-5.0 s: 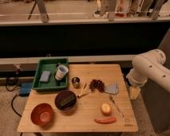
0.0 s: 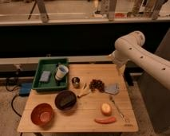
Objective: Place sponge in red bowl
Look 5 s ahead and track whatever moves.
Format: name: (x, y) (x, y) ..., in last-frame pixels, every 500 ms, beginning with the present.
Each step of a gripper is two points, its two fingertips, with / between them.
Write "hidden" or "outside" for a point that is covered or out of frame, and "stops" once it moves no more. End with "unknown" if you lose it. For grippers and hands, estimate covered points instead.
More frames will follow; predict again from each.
robot's right gripper: (119, 75)/(106, 60) (118, 75)/(105, 61) (118, 75)/(104, 61) (117, 75)/(102, 62) (114, 75)/(98, 63) (111, 74)/(95, 63) (108, 74)/(92, 64) (102, 73)/(85, 64) (94, 72)/(77, 64) (87, 71)/(69, 65) (82, 70)/(64, 65)

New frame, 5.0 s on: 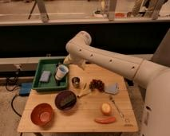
robot's right gripper: (82, 70)/(64, 65) (77, 70)/(59, 65) (74, 70)/(56, 66) (71, 70)/(54, 67) (70, 70)/(54, 68) (70, 71)/(56, 69) (66, 70)/(57, 68) (62, 71)/(61, 71) (61, 71)/(60, 71) (61, 71)/(60, 71) (60, 73)/(59, 72)

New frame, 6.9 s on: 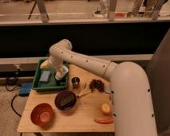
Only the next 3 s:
robot's right gripper: (59, 75)/(41, 70) (54, 76)/(37, 71) (52, 76)/(36, 70) (48, 79)/(33, 70) (49, 81)/(34, 73) (51, 84)/(38, 76) (51, 84)/(38, 76)

